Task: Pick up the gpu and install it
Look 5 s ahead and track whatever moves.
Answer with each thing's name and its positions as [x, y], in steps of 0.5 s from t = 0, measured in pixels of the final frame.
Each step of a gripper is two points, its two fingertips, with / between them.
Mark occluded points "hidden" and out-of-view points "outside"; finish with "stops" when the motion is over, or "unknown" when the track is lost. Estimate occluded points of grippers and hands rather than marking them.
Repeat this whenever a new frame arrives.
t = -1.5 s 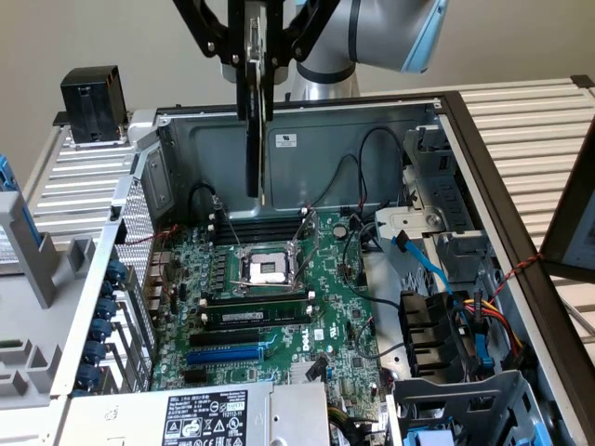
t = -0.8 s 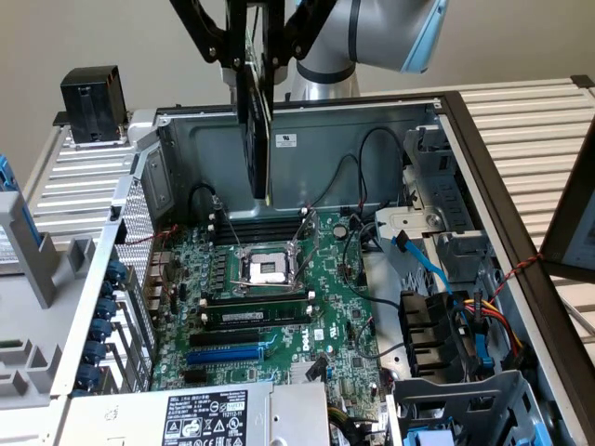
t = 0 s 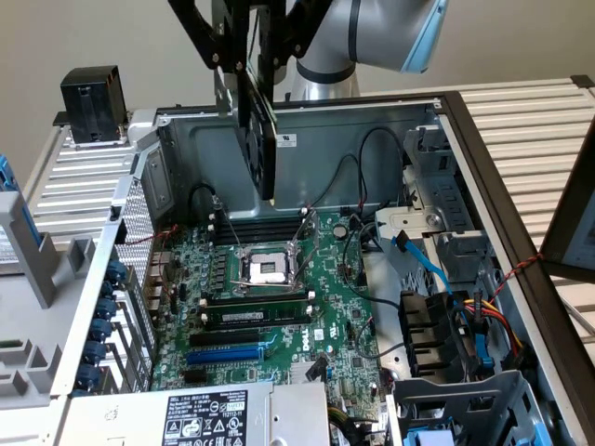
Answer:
graphics card with black fan: [252, 134] [249, 136] [246, 138] [243, 139] [240, 141] [237, 143] [234, 145] [232, 146] [230, 147] stops
black two-finger gripper: [243, 127]/[267, 122] [242, 131]/[265, 124] [241, 135]/[264, 127] [240, 138]/[262, 129] [239, 143]/[261, 133] [239, 147]/[259, 136] [238, 152]/[258, 140] [239, 155]/[257, 143] [241, 157]/[256, 145] [243, 160]/[256, 147] [245, 162]/[256, 150]

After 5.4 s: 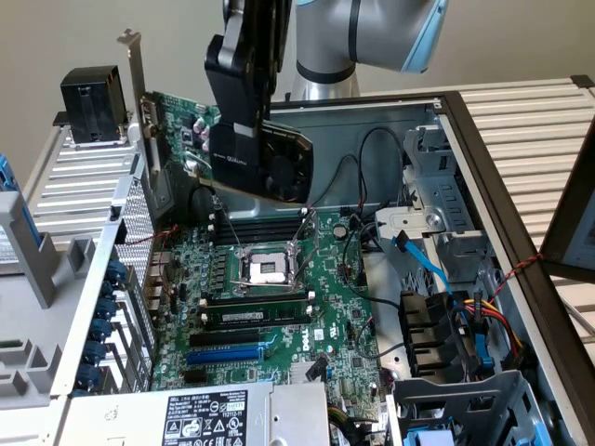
graphics card with black fan: [225, 151] [228, 156] [230, 162] [233, 168] [233, 170] [231, 167] [229, 164] [227, 161] [224, 163] [221, 168] [222, 178]
black two-finger gripper: [246, 164]/[256, 151] [251, 168]/[258, 156] [256, 172]/[260, 160] [261, 177]/[263, 165] [263, 178]/[263, 166] [259, 174]/[259, 163] [255, 171]/[255, 160] [252, 167]/[252, 156] [249, 167]/[249, 157] [248, 172]/[248, 162] [250, 180]/[249, 170]

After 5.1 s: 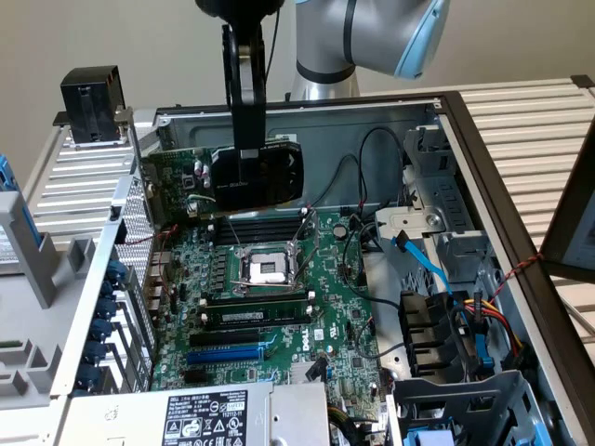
graphics card with black fan: [222, 180] [220, 192] [220, 204] [220, 216] [221, 229] [221, 241] [222, 248] [223, 253] [224, 264] [221, 267] [219, 269]
black two-finger gripper: [250, 182]/[249, 172] [248, 194]/[247, 184] [247, 207]/[246, 197] [247, 220]/[246, 210] [246, 233]/[245, 223] [246, 247]/[245, 236] [246, 253]/[245, 243] [246, 258]/[245, 248] [246, 269]/[245, 258] [243, 271]/[243, 261] [241, 273]/[241, 262]

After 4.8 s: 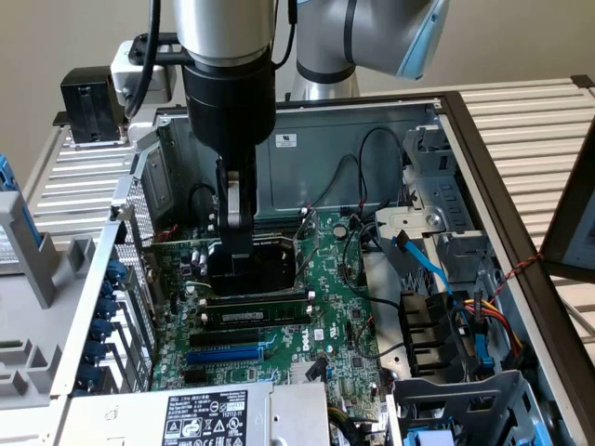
graphics card with black fan: [219, 269] [219, 267] [220, 266] [220, 269] [221, 271] [221, 273] [221, 280] [221, 286] [219, 296] [216, 301] [214, 302]
black two-finger gripper: [241, 273]/[241, 263] [241, 272]/[241, 261] [241, 271]/[241, 261] [241, 273]/[241, 263] [241, 275]/[241, 265] [241, 277]/[241, 267] [242, 285]/[242, 275] [241, 292]/[241, 282] [240, 302]/[240, 292] [236, 307]/[236, 297] [232, 308]/[232, 298]

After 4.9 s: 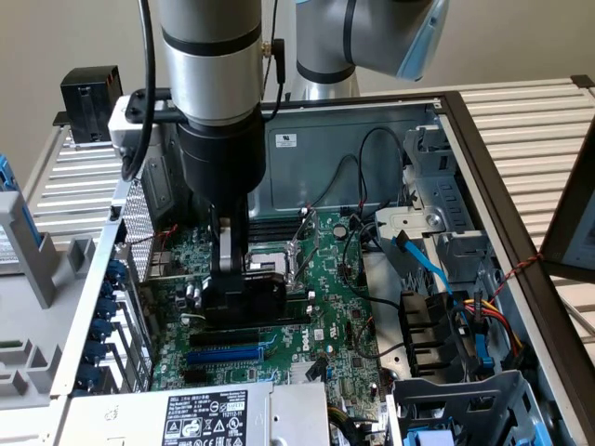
graphics card with black fan: [214, 301] [214, 306] [212, 309] [210, 312] [209, 313] [209, 315] [208, 317] stops
black two-finger gripper: [232, 308]/[232, 297] [232, 312]/[232, 301] [231, 315]/[231, 305] [230, 318]/[230, 308] [229, 319]/[229, 308] [228, 321]/[228, 311] [228, 323]/[228, 313] [227, 324]/[227, 314] stops

